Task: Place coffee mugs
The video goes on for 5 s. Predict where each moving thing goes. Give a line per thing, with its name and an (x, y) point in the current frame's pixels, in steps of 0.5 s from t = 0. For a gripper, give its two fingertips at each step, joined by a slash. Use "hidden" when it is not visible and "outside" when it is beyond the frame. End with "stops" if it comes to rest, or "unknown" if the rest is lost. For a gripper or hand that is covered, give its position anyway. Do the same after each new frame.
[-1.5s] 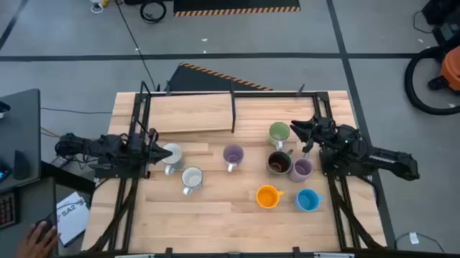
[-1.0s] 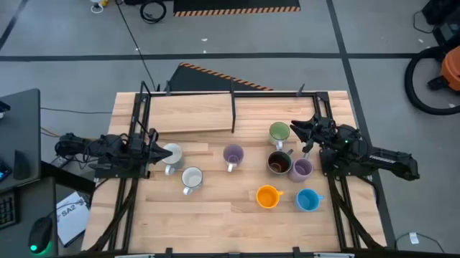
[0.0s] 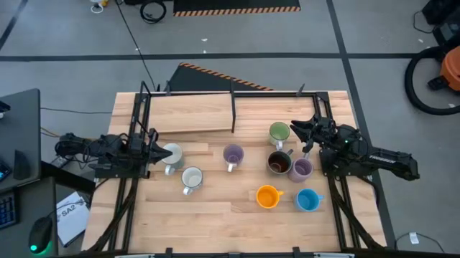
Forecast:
robot's left gripper: (172, 153)/(172, 153) (169, 149)/(169, 149) (168, 145)/(168, 145) (169, 143)/(169, 143) (170, 138)/(170, 138) (170, 138)/(170, 139) (169, 138)/(169, 138) stops
robot's right gripper: (290, 125)/(291, 121) (293, 121)/(293, 118) (290, 125)/(290, 122) (273, 126)/(274, 122) (261, 131)/(263, 127) (261, 135)/(264, 129) (267, 136)/(273, 126) (271, 138)/(278, 129) (273, 142)/(280, 134) (275, 142)/(279, 137) (276, 141)/(278, 138)

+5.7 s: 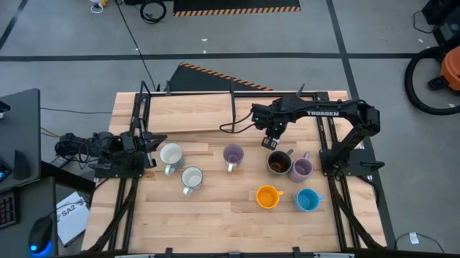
robot's right gripper: (272, 135)/(273, 134) (272, 134)/(272, 133) (275, 129)/(275, 128) (281, 125)/(283, 125) (283, 121)/(285, 121) (281, 122)/(282, 121) (274, 122)/(280, 120) (282, 120)/(289, 115) (298, 128)/(294, 120) (298, 127)/(293, 120) (295, 128)/(292, 123)

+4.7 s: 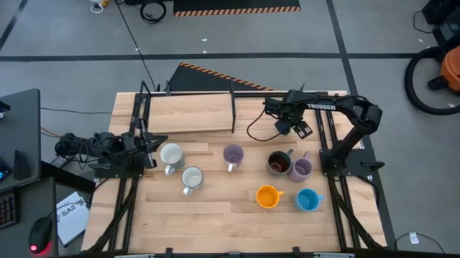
robot's right gripper: (300, 127)/(295, 121) (293, 129)/(292, 126) (288, 133)/(288, 132) (280, 131)/(282, 130) (276, 128)/(281, 125) (291, 130)/(292, 123) (299, 133)/(298, 127) (298, 131)/(297, 125) (296, 128)/(293, 122) (293, 131)/(289, 126) (291, 132)/(291, 131)

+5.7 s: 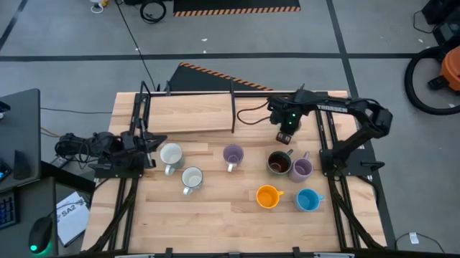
green and white mug: (290, 123) (281, 116) (269, 115) (252, 124) (238, 128) (221, 126) hidden hidden hidden hidden (218, 125)
robot's left gripper: (167, 136)/(167, 136) (167, 136)/(167, 136) (167, 136)/(167, 136) (164, 129)/(165, 129) (174, 130)/(174, 130) (179, 130)/(179, 130) (177, 132)/(177, 132) (181, 134)/(181, 134) (185, 131)/(185, 131) (186, 132)/(186, 132) (192, 121)/(192, 121)
robot's right gripper: (286, 135)/(286, 134) (275, 131)/(275, 130) (268, 120)/(269, 119) (254, 132)/(254, 131) (244, 136)/(244, 135) (227, 137)/(227, 136) (218, 128)/(218, 127) (224, 125)/(224, 124) (225, 125)/(225, 124) (221, 126)/(221, 124) (225, 129)/(225, 128)

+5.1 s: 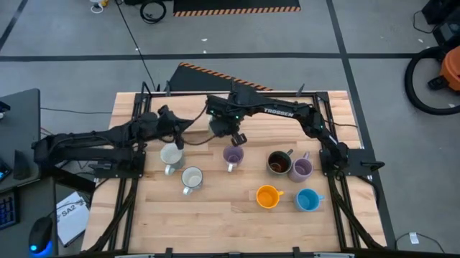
green and white mug: (218, 125) (218, 128) (217, 131) (217, 133) (217, 131) (216, 130) (216, 130) (213, 127) (213, 120) (214, 117) (216, 114)
robot's left gripper: (194, 121)/(194, 121) (201, 117)/(203, 124) (206, 121)/(208, 126) (207, 123)/(207, 124) (206, 120)/(207, 121) (206, 116)/(206, 118) (206, 117)/(206, 118) (205, 113)/(206, 114) (209, 106)/(210, 107) (211, 102)/(211, 103) (211, 100)/(211, 100)
robot's right gripper: (226, 132)/(225, 131) (226, 140)/(225, 139) (227, 145)/(226, 144) (224, 145)/(223, 143) (223, 141)/(222, 139) (224, 138)/(223, 135) (225, 140)/(222, 134) (226, 136)/(223, 129) (230, 128)/(228, 119) (234, 131)/(233, 122) (229, 139)/(227, 130)

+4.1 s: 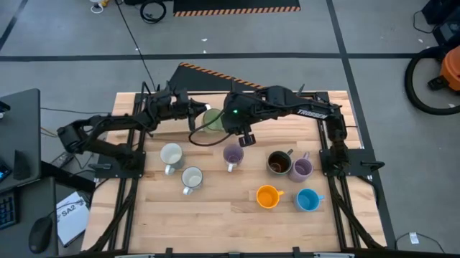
green and white mug: (213, 119) (215, 116) (216, 114) (217, 111) (217, 111) (216, 110) (213, 110) (211, 109) stops
robot's left gripper: (209, 105)/(210, 106) (211, 101)/(211, 102) (212, 99)/(212, 100) (212, 100)/(212, 100) (210, 99)/(210, 100) (210, 100)/(210, 100) (210, 100)/(210, 101) (208, 98)/(210, 100) (203, 96)/(206, 99) (202, 97)/(205, 100) (201, 99)/(203, 102)
robot's right gripper: (231, 128)/(229, 119) (234, 132)/(233, 123) (228, 140)/(227, 131) (228, 144)/(227, 136) (228, 142)/(227, 134) (226, 144)/(225, 136) (227, 144)/(225, 137) (227, 144)/(226, 137) stops

